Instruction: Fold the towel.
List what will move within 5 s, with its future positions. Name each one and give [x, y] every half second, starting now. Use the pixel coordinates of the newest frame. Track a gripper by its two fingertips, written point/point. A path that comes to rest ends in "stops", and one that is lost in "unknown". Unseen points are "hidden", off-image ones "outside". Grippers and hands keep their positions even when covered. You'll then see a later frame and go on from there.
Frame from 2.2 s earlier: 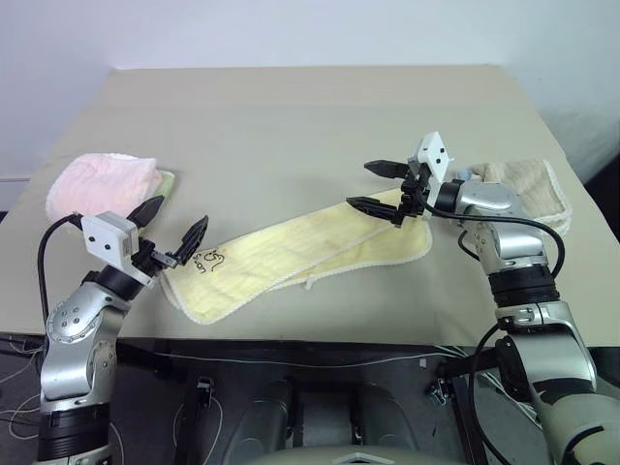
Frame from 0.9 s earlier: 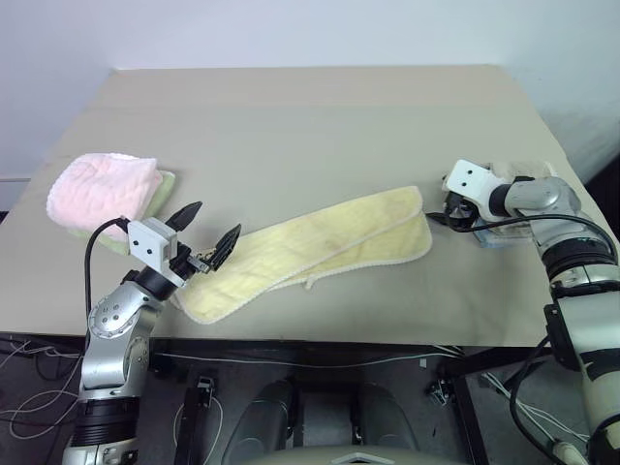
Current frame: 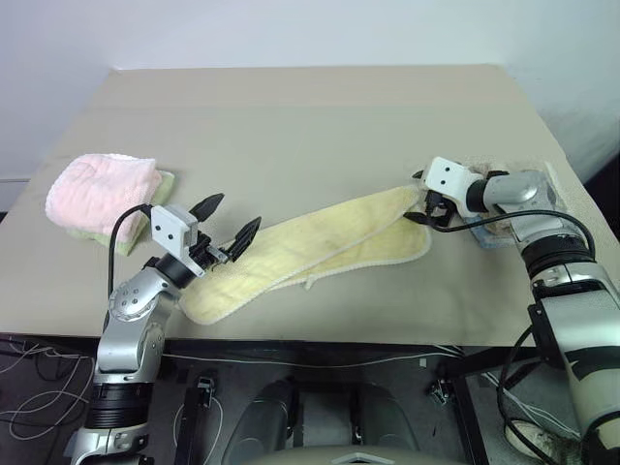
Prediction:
yellow towel: [298, 252] [298, 251] [301, 229] [295, 201] [297, 189] [296, 190] [305, 185] [288, 170] [282, 91] [285, 149] [287, 237]
left gripper: [224, 194]/[261, 217] [219, 206]/[255, 229] [244, 232]/[273, 266] [249, 254]/[275, 290] [253, 263]/[278, 299] [255, 278]/[273, 304] [250, 286]/[255, 294] [168, 168]/[170, 171] [124, 62]/[125, 66] [122, 142]/[125, 147] [124, 258]/[129, 263]
right gripper: [412, 176]/[403, 215] [408, 189]/[405, 203] [386, 105]/[381, 119] [384, 53]/[376, 69] [389, 33]/[381, 49] [391, 36]/[382, 53] [394, 41]/[386, 58] [422, 42]/[416, 50] [447, 8]/[444, 13] [448, 118]/[443, 126] [443, 252]/[437, 263]

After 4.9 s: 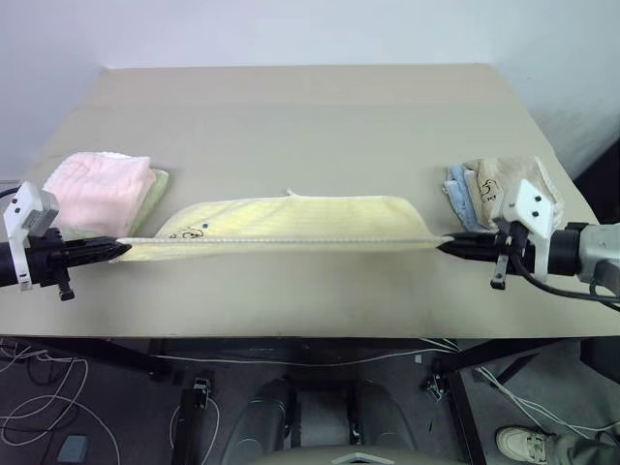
yellow towel: [289, 226] [281, 282] [276, 272] [273, 265] [271, 258] [270, 253] stops
left gripper: [126, 241]/[132, 246] [115, 327]/[120, 331] [120, 284]/[125, 287] [125, 266]/[130, 269] [133, 249]/[138, 252] [141, 237]/[146, 240] [146, 243]/[153, 247] [139, 239]/[156, 249] [138, 247]/[165, 264] [162, 234]/[186, 258] [200, 230]/[222, 257]
right gripper: [444, 236]/[437, 247] [443, 315]/[436, 327] [442, 279]/[434, 293] [422, 253]/[414, 265] [406, 232]/[399, 243] [395, 215]/[388, 224] [399, 211]/[392, 222] [397, 208]/[387, 226] [414, 213]/[400, 229] [427, 257]/[419, 254] [417, 275]/[406, 262]

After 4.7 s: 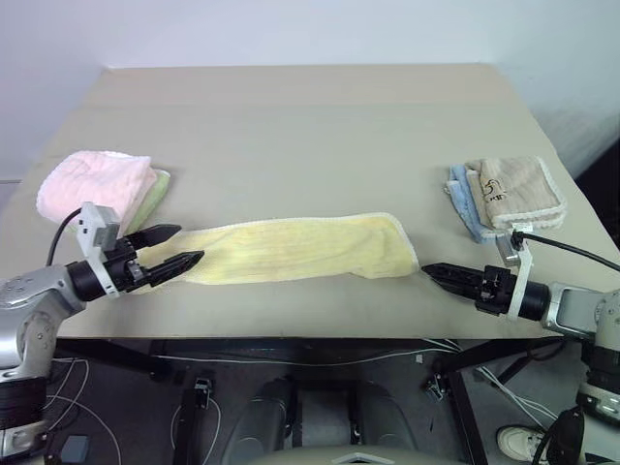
yellow towel: [272, 251] [272, 251] [274, 251] [306, 254] [322, 256] [304, 257] [290, 258] [285, 258] stops
left gripper: [181, 227]/[204, 252] [213, 232]/[233, 260] [221, 239]/[241, 267] [228, 243]/[246, 270] [232, 240]/[249, 266] [232, 247]/[251, 274] [233, 250]/[253, 277] [234, 243]/[255, 271] [254, 225]/[268, 243] [323, 205]/[327, 210] [340, 246]/[343, 249]
right gripper: [430, 276]/[421, 267] [409, 274]/[396, 258] [409, 269]/[401, 260] [446, 264]/[441, 259] [448, 242]/[443, 237] [382, 248]/[377, 248] [341, 264]/[332, 271] [328, 268]/[315, 283] [332, 214]/[322, 226] [340, 208]/[335, 212] [336, 215]/[333, 219]

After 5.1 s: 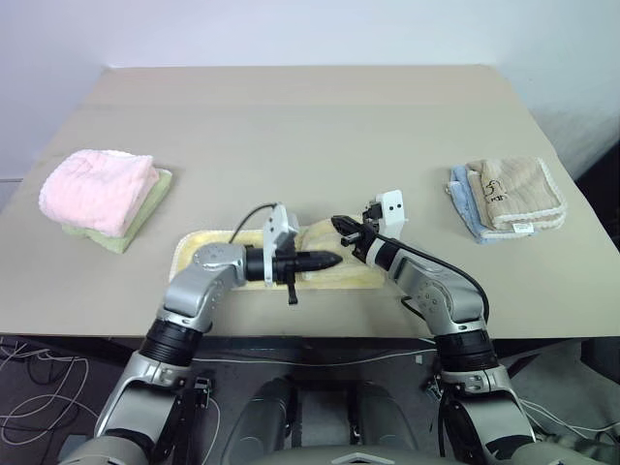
left gripper: [340, 257]/[343, 260] [346, 273]/[349, 275] [340, 271]/[343, 273] [329, 253]/[332, 255] [316, 271]/[319, 273] [314, 274]/[317, 277] [288, 207]/[292, 211] [199, 200]/[216, 209] [155, 253]/[181, 258] [158, 276]/[167, 267] [170, 287]/[183, 267]
right gripper: [334, 216]/[331, 220] [335, 213]/[332, 216] [329, 216]/[325, 219] [330, 184]/[326, 187] [326, 225]/[323, 228] [327, 226]/[324, 229] [327, 190]/[324, 196] [325, 203]/[318, 219] [317, 217]/[304, 253] [312, 226]/[301, 263] [319, 228]/[307, 265]

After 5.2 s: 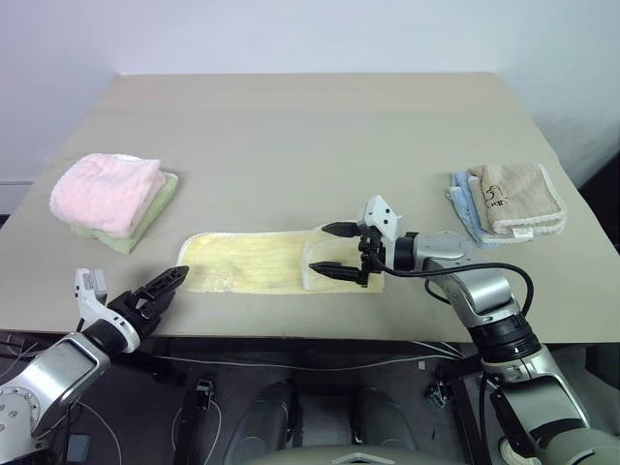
yellow towel: [282, 262] [281, 262] [282, 263] [301, 257] [319, 252] [323, 253] [323, 255] [324, 257] stops
left gripper: [175, 291]/[189, 266] [179, 283]/[185, 270] [183, 274]/[186, 268] [230, 236]/[233, 232] [303, 220]/[306, 216] [328, 227]/[333, 227] [309, 212]/[319, 219] [290, 198]/[305, 212] [302, 233]/[309, 241] [310, 257]/[314, 264] [295, 246]/[305, 273]
right gripper: [322, 229]/[309, 265] [324, 226]/[309, 262] [328, 223]/[313, 257] [355, 202]/[333, 231] [394, 188]/[366, 209] [414, 188]/[383, 203] [391, 189]/[369, 201] [369, 190]/[354, 200] [341, 216]/[334, 220] [329, 239]/[323, 246] [340, 240]/[324, 263]

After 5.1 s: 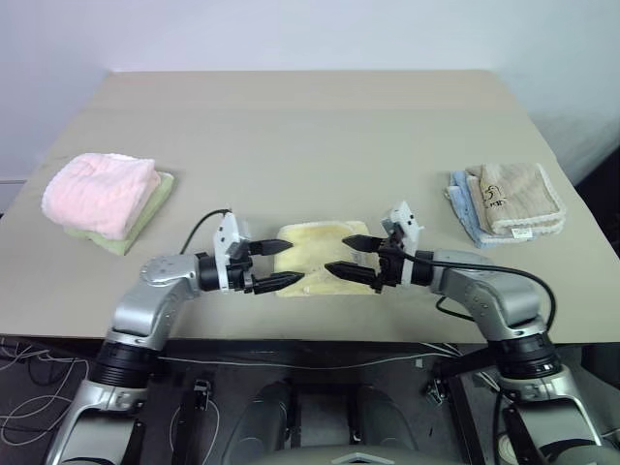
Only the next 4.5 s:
yellow towel: [327, 259] [324, 259] [324, 259] [317, 259] [311, 260] [324, 219] [435, 122] [518, 90] [513, 131] [509, 172]
left gripper: [293, 244]/[304, 274] [259, 246]/[273, 274] [254, 262]/[267, 289] [257, 257]/[270, 284] [263, 245]/[277, 274] [269, 239]/[284, 267] [280, 232]/[295, 260] [287, 232]/[302, 258] [289, 235]/[304, 259] [291, 237]/[306, 260]
right gripper: [342, 240]/[325, 265] [371, 243]/[356, 253] [375, 255]/[362, 255] [359, 257]/[347, 255] [343, 260]/[334, 258] [350, 224]/[346, 221] [451, 127]/[449, 121] [527, 96]/[526, 89] [521, 139]/[519, 133] [515, 182]/[513, 177]

